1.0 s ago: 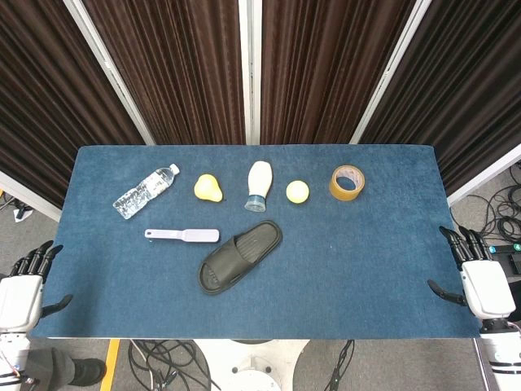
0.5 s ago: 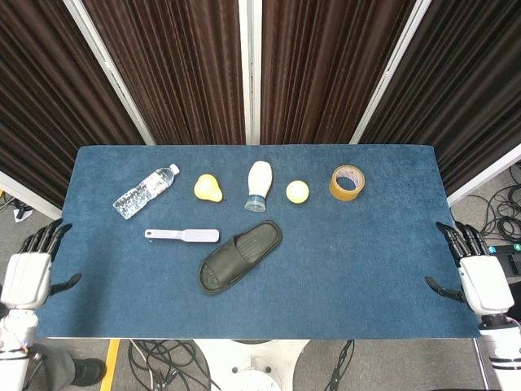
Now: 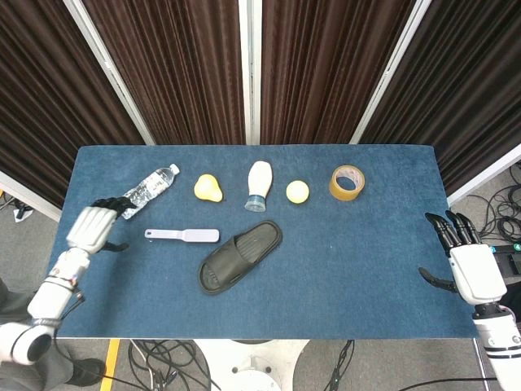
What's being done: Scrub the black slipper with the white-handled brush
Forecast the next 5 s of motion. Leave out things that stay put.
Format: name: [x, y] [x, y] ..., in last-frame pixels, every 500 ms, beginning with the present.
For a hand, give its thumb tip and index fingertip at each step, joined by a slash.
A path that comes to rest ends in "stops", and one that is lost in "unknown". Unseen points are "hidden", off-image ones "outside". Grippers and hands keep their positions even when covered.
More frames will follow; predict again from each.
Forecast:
white-handled brush: [182, 235] [182, 235] [182, 235] [182, 236] [183, 237] [184, 235] [183, 225] [179, 225] [182, 248] [188, 261] [194, 249]
left robot hand: [129, 245]/[137, 207] [150, 248]/[160, 221] [161, 251]/[171, 226] [168, 253]/[176, 229] [169, 255]/[175, 232] [171, 254]/[173, 233] [174, 240]/[170, 221] [168, 234]/[169, 219] [165, 253]/[170, 238] [170, 263]/[177, 247] [179, 252]/[184, 237]
right robot hand: [419, 268]/[425, 213] [427, 272]/[435, 218] [431, 274]/[441, 219] [432, 275]/[443, 220] [432, 275]/[443, 220] [433, 275]/[444, 220] [430, 275]/[440, 221] [404, 276]/[402, 223] [333, 273]/[312, 227] [277, 258]/[247, 222] [264, 254]/[239, 225]

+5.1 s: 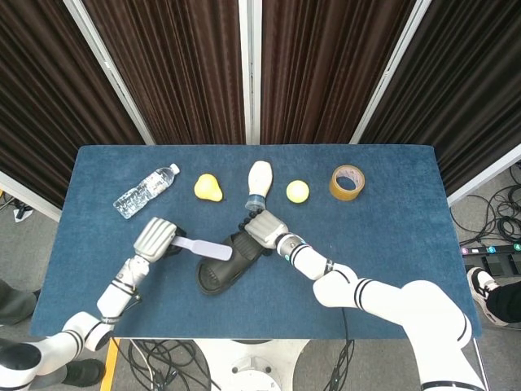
white-handled brush: [195, 246] [200, 257] [201, 262] [199, 250] [201, 265] [197, 251] [193, 267] [180, 267] [156, 244] stops
left robot hand: [181, 248]/[186, 234] [187, 260]/[193, 246] [194, 267]/[201, 252] [194, 256]/[200, 242] [195, 271]/[202, 256] [192, 258]/[198, 244] [191, 274]/[197, 260] [173, 273]/[181, 258] [151, 252]/[153, 232] [159, 253]/[154, 218] [165, 256]/[157, 208]
right robot hand: [263, 253]/[239, 226] [264, 253]/[239, 226] [264, 253]/[240, 226] [265, 252]/[241, 225] [265, 252]/[240, 225] [264, 252]/[240, 225] [264, 252]/[240, 225] [266, 253]/[239, 223] [294, 242]/[265, 200] [351, 239]/[332, 187] [381, 250]/[372, 193]

